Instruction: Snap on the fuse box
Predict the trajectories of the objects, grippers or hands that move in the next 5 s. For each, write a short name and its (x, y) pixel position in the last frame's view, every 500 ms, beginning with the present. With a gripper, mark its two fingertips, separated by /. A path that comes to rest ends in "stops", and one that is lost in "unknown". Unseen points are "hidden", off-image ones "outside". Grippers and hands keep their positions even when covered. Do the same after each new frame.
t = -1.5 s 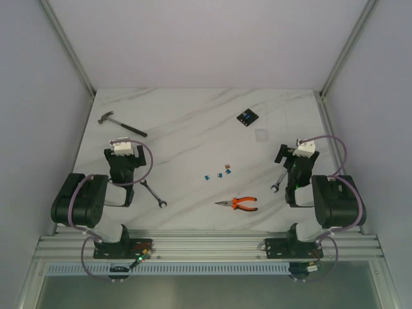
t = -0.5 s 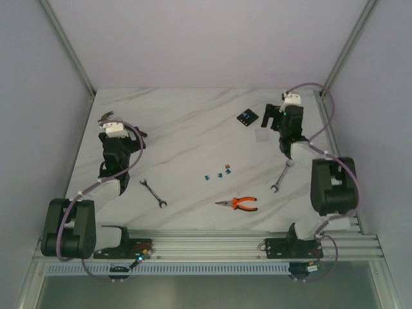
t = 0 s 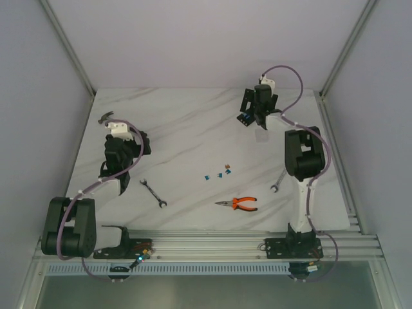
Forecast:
black fuse box: (248, 117) (234, 122) (220, 126) (205, 140) (197, 152) (199, 154) stops
robot's left gripper: (128, 141)/(148, 139) (132, 141)/(151, 139) (139, 145)/(157, 143) (153, 149)/(169, 147) (155, 154)/(171, 152) (156, 155)/(171, 153) (158, 157)/(173, 154) (160, 157)/(174, 154) (162, 159)/(176, 156) (163, 160)/(177, 157) (169, 159)/(182, 156)
robot's right gripper: (246, 106)/(264, 109) (241, 114)/(256, 118) (225, 121)/(238, 121) (194, 145)/(204, 139) (197, 159)/(209, 151) (214, 157)/(228, 150) (222, 163)/(232, 159) (224, 167)/(232, 164) (225, 168)/(231, 166) (225, 167)/(230, 166) (222, 166)/(226, 164)

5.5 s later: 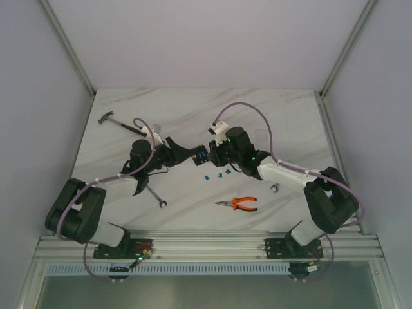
orange blade fuse: hidden hidden hidden hidden hidden (198, 142) (198, 142) (198, 144) (199, 146) (201, 146) (209, 147)
robot's left gripper: (188, 154)/(194, 152) (198, 156)/(201, 154) (203, 154)/(203, 154) (202, 152)/(202, 152) (197, 141)/(197, 141) (195, 138)/(195, 138) (197, 139)/(197, 139) (197, 139)/(197, 139) (199, 139)/(199, 139) (198, 142)/(198, 141) (193, 136)/(200, 134)
robot's right gripper: (208, 157)/(212, 155) (202, 158)/(204, 155) (201, 158)/(204, 156) (199, 155)/(206, 149) (200, 144)/(205, 143) (198, 142)/(199, 142) (199, 142)/(200, 141) (200, 142)/(201, 141) (200, 141)/(201, 141) (202, 144)/(202, 144) (211, 145)/(211, 145)

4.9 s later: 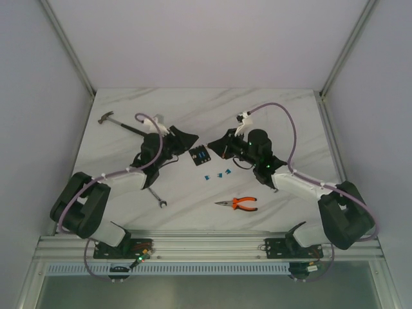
black fuse box: (200, 155) (200, 155) (199, 156) (197, 165) (195, 180) (196, 182) (197, 182) stops
orange blade fuse: (207, 145) (216, 152) (218, 152) (217, 154) (216, 157) (214, 159) hidden hidden hidden hidden hidden
robot's left gripper: (192, 139)/(197, 136) (192, 137)/(205, 137) (193, 146)/(207, 147) (185, 156)/(198, 157) (187, 171)/(200, 171) (181, 173)/(195, 170) (184, 179)/(192, 176) (188, 179)/(194, 177) (188, 183)/(195, 179) (187, 184)/(193, 181) (191, 185)/(196, 182)
robot's right gripper: (209, 144)/(209, 144) (219, 150)/(219, 150) (220, 151)/(221, 150) (219, 152)/(220, 152) (218, 155)/(218, 155) (214, 158)/(215, 158) (210, 168)/(210, 168) (207, 174)/(207, 174) stops

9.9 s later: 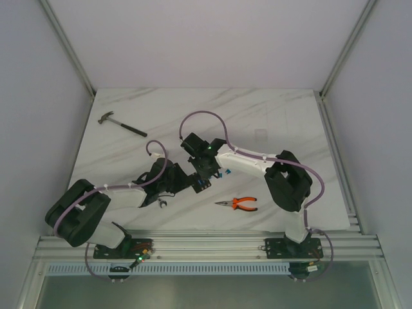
robot's left gripper: (189, 184)/(194, 182) (189, 184)/(194, 181) (189, 184)/(194, 181) (189, 184)/(194, 181) (189, 183)/(194, 181) (185, 182)/(193, 178) (180, 182)/(194, 176) stops
robot's right gripper: (205, 178)/(208, 176) (205, 177)/(206, 176) (206, 178)/(206, 178) (206, 179)/(206, 179) (205, 178)/(205, 178) (214, 169)/(220, 167) (223, 170)/(233, 167) (223, 169)/(234, 166) (233, 172)/(245, 169) (228, 168)/(236, 164) (229, 171)/(235, 167)

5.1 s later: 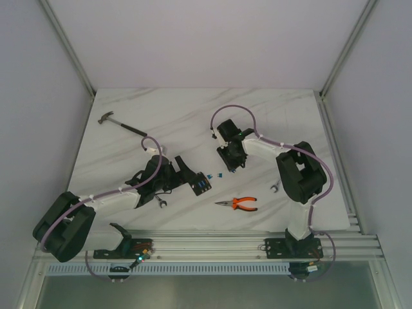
blue blade fuse: (233, 170) (234, 171) hidden hidden hidden hidden hidden (202, 153) (203, 153) (205, 154) (208, 158)
robot's left gripper: (179, 181)/(195, 174) (179, 181)/(195, 174) (187, 170)/(201, 168) (195, 158)/(207, 160) (199, 158)/(207, 159) (201, 157)/(207, 158) (204, 156)/(206, 156) (205, 157)/(205, 157) (196, 151)/(196, 151) (204, 156)/(204, 156) (207, 159)/(207, 159)
robot's right gripper: (230, 170)/(234, 167) (231, 170)/(234, 168) (223, 156)/(227, 155) (210, 151)/(214, 151) (206, 152)/(210, 151) (206, 153)/(209, 153) (203, 153)/(207, 152) (203, 154)/(207, 153) (215, 147)/(221, 144) (211, 152)/(214, 146) (210, 159)/(211, 153)

